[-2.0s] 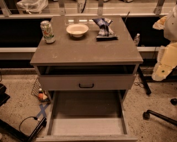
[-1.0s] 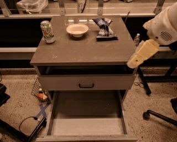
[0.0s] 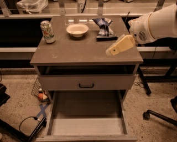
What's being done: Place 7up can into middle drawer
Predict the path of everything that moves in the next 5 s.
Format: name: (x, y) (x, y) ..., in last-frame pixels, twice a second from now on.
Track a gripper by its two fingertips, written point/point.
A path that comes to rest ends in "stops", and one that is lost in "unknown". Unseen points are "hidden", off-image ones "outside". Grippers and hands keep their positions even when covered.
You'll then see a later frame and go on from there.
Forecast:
7up soda can: (48, 32) (48, 32) (48, 32) (48, 32) (48, 32) (48, 32) (48, 32) (48, 32) (48, 31) (48, 31) (52, 29)
gripper with yellow fingers: (107, 53)/(129, 22) (90, 44)/(111, 19) (73, 39)/(92, 17) (59, 36)/(77, 16) (52, 33)/(71, 14) (47, 31)/(66, 13) (42, 35)/(61, 17) (38, 33)/(54, 18) (38, 29)/(44, 21) (38, 28)/(45, 21) (42, 26)/(49, 18)

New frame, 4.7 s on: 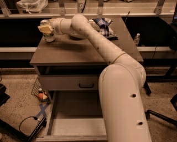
7up soda can: (48, 31) (54, 28) (61, 26) (66, 32) (67, 60) (71, 83) (79, 89) (78, 89) (77, 89) (81, 99) (84, 106)
gripper with yellow fingers: (38, 27)/(45, 21) (44, 25)/(51, 17) (49, 22)/(57, 13) (53, 28)/(63, 17) (54, 58)/(65, 46) (59, 81)/(69, 70) (69, 87)/(78, 77) (69, 87)/(77, 76) (69, 88)/(74, 78) (74, 100)/(78, 89) (78, 107)/(81, 96)

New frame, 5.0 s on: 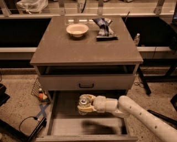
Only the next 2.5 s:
7up soda can: (84, 106) (79, 110) (76, 114) stops
gripper with yellow fingers: (78, 107)/(81, 96) (73, 112)/(75, 101) (71, 116)/(73, 105) (70, 116)/(72, 105) (70, 119)/(72, 104) (71, 121)/(72, 102)

